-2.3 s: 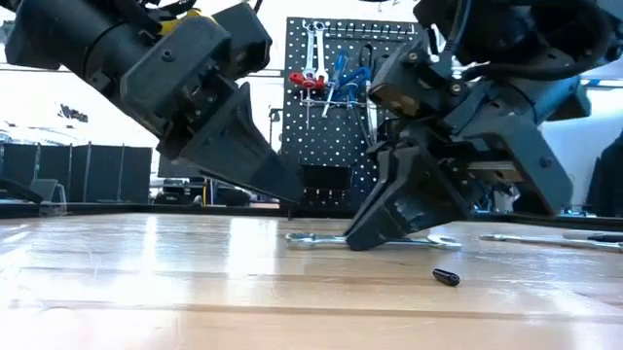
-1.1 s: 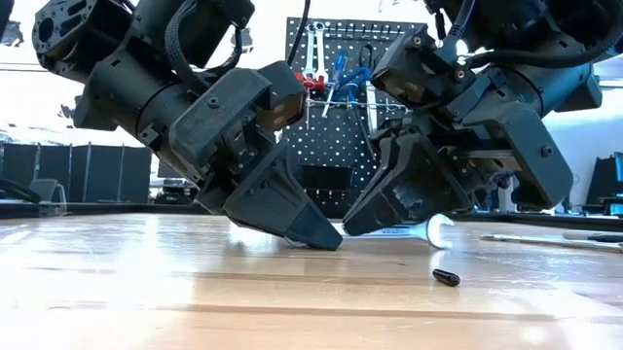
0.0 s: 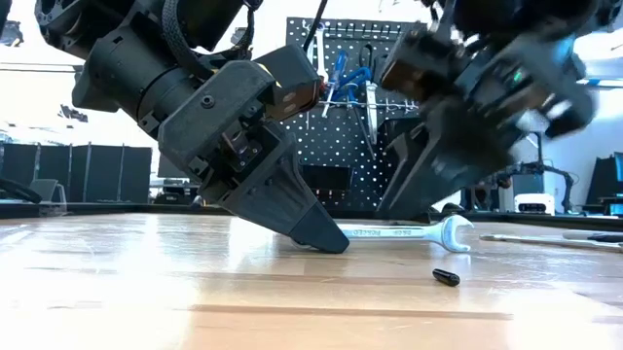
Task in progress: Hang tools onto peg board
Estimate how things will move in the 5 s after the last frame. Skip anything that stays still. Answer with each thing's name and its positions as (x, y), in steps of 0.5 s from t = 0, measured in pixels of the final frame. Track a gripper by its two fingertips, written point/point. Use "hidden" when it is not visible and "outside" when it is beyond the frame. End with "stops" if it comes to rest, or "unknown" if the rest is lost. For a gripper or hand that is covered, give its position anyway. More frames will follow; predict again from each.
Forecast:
silver combination wrench: (376, 232) (376, 232) (363, 226) (371, 54) hidden (343, 31) (341, 34) (340, 40) (339, 49) (337, 52) (336, 53)
robot's left gripper: (308, 281)/(308, 282) (307, 282)/(307, 282) (265, 231)/(264, 233) (218, 111)/(223, 111) (242, 136)/(249, 137) stops
robot's right gripper: (392, 219)/(378, 222) (432, 246)/(410, 246) (414, 262)/(412, 261) (353, 92)/(353, 95) outside (330, 9)/(330, 11) (330, 25)/(330, 28) (330, 27)/(330, 29) (331, 40)/(331, 44) (328, 36)/(329, 50) outside/(310, 25)

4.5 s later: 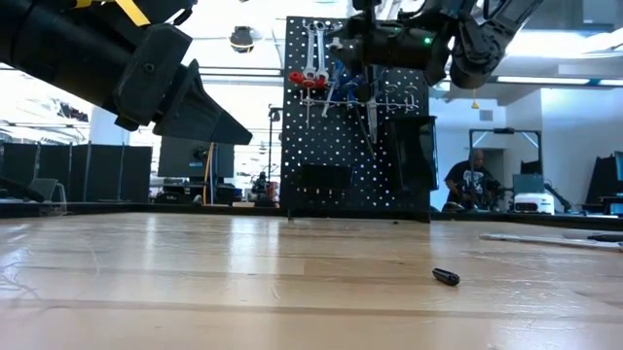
silver combination wrench: (555, 242) (555, 242) (555, 242) (555, 242) (538, 244) (495, 250) (478, 252) (476, 252) (474, 253) (494, 258) (507, 262)
silver combination wrench: hidden hidden hidden hidden hidden (599, 261) (598, 262) (589, 266) (560, 255) hidden hidden
robot's left gripper: (243, 136)/(249, 138) (243, 138)/(249, 140) (243, 141)/(249, 142) (244, 140)/(250, 141) (247, 138)/(254, 137) (251, 143)/(258, 143) (252, 147)/(258, 147) (299, 93)/(305, 92) (468, 125)/(489, 132) (416, 254)/(430, 260) (392, 242)/(399, 249)
robot's right gripper: (328, 36)/(329, 50) outside/(310, 25) outside/(304, 4) (503, 8)/(492, 28) outside outside/(609, 251) outside/(616, 261) outside (525, 207)/(522, 206) (535, 268)/(509, 261) (528, 315)/(453, 282)

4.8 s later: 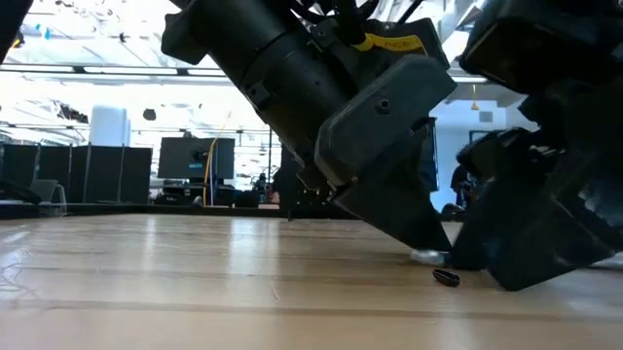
silver combination wrench: (506, 261) (507, 263) (508, 266) (508, 265) (508, 263) (512, 263) (501, 257) (490, 251) (470, 218) (437, 145) (417, 101)
robot's left gripper: (419, 252)/(429, 258) (374, 201)/(379, 208) (403, 199)/(407, 208) (381, 197)/(379, 209) (387, 247)/(391, 272) (380, 285)/(380, 299) (384, 280)/(384, 280) (381, 283)/(381, 283) (382, 278)/(382, 278) (332, 163)/(332, 163) (282, 119)/(282, 119)
robot's right gripper: (502, 335)/(457, 310) (512, 200)/(472, 197) (509, 348)/(492, 331) (480, 293)/(479, 292) (461, 266)/(458, 263) (537, 127)/(493, 139) (513, 286)/(464, 253) (520, 276)/(481, 252) (542, 311)/(530, 307) (526, 290)/(522, 289) (388, 18)/(388, 21)

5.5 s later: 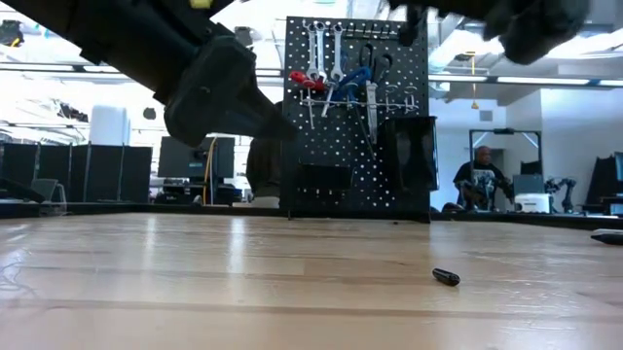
silver combination wrench: hidden hidden (364, 41) (362, 44) (360, 47) (351, 47) (346, 47) (352, 52) stops
robot's left gripper: (295, 132)/(295, 132) (295, 133)/(295, 133) (295, 133)/(295, 133) (295, 133)/(295, 133) (295, 133)/(295, 133) (295, 133)/(295, 133) (296, 137)/(296, 137) (296, 137)/(296, 137) (298, 139)/(298, 139) (299, 157)/(299, 157) (295, 168)/(295, 168)
robot's right gripper: outside (358, 19)/(358, 21) (356, 35)/(356, 37) (356, 42)/(357, 50) (354, 35)/(356, 56) (346, 17)/(348, 39) (330, 35)/(337, 58) (326, 50)/(336, 69) (391, 19)/(398, 26) (394, 37)/(404, 35) (364, 78)/(367, 77)

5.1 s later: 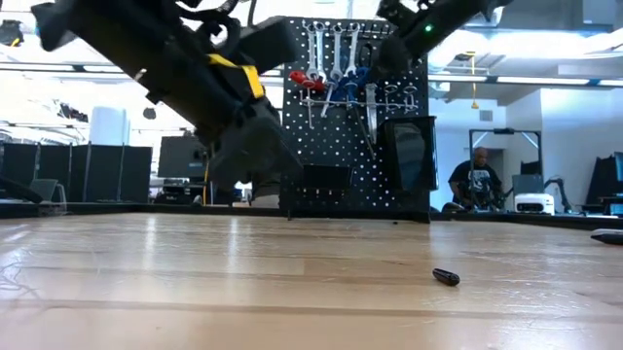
silver combination wrench: hidden hidden hidden hidden hidden hidden hidden hidden hidden (500, 259) (558, 263)
robot's left gripper: (298, 169)/(298, 169) (324, 162)/(324, 162) (331, 167)/(331, 167) (329, 169)/(329, 169) (328, 170)/(328, 170) (326, 172)/(326, 172) (325, 173)/(325, 173) (326, 171)/(326, 171) (332, 174)/(332, 174) (359, 169)/(359, 169) (450, 268)/(450, 268)
robot's right gripper: (361, 85)/(367, 82) (356, 77)/(363, 76) (353, 78)/(356, 78) (359, 62)/(361, 62) (363, 69)/(365, 68) (364, 65)/(369, 60) (444, 80)/(436, 81) outside outside outside/(611, 158) outside/(591, 271)

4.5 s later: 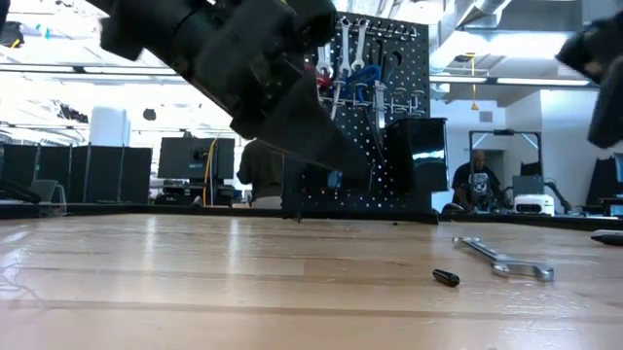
silver combination wrench: (500, 259) (558, 263) (572, 260) (575, 255) (579, 251) (579, 249) (586, 247) (603, 241) (609, 231) (611, 236) (612, 240)
robot's left gripper: (359, 169)/(359, 169) (450, 268)/(450, 268) (535, 213)/(535, 213) (414, 224)/(414, 224) (409, 243)/(409, 243) (470, 210)/(470, 210) (488, 165)/(488, 165) (529, 141)/(529, 141) (541, 180)/(582, 177) (542, 222)/(598, 226) (568, 230)/(609, 234)
robot's right gripper: outside/(611, 158) outside/(591, 271) outside/(611, 191) (552, 205)/(555, 201) (596, 227)/(582, 219) (580, 249)/(562, 244) (588, 294)/(582, 290) outside outside outside outside

